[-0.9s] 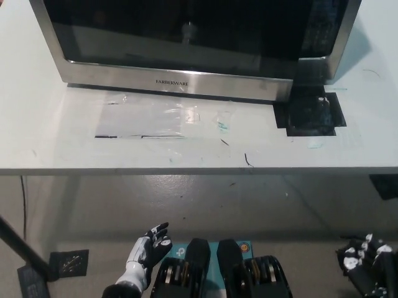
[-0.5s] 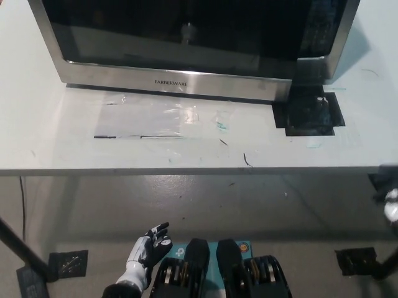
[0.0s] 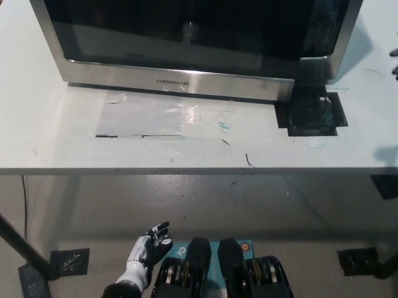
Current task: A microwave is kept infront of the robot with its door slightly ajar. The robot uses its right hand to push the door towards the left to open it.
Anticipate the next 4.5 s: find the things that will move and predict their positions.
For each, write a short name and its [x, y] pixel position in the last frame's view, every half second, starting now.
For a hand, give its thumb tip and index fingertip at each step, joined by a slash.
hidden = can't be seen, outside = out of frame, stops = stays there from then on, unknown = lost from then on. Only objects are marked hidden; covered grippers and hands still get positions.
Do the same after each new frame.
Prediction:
microwave door with steel frame and dark glass: [174, 45] [174, 45] [174, 45] [173, 46] [166, 56] [161, 82] [119, 109] [58, 140] [31, 132] [28, 112]
left robot hand: [168, 236]/[169, 223] [169, 237]/[172, 223] [170, 234]/[172, 220] [171, 233]/[173, 219] [172, 231]/[174, 218] [172, 231]/[176, 218] [174, 229]/[178, 218] [176, 225]/[181, 214] [177, 223]/[182, 211] [177, 222]/[182, 210]
right robot hand: [396, 78]/[390, 54] [364, 67]/[361, 25] [338, 58]/[339, 23] [307, 45]/[316, 11] [292, 64]/[303, 24] [262, 128]/[264, 94] [235, 181]/[228, 149] [219, 200]/[208, 167] [264, 231]/[257, 196] [313, 261]/[309, 227]

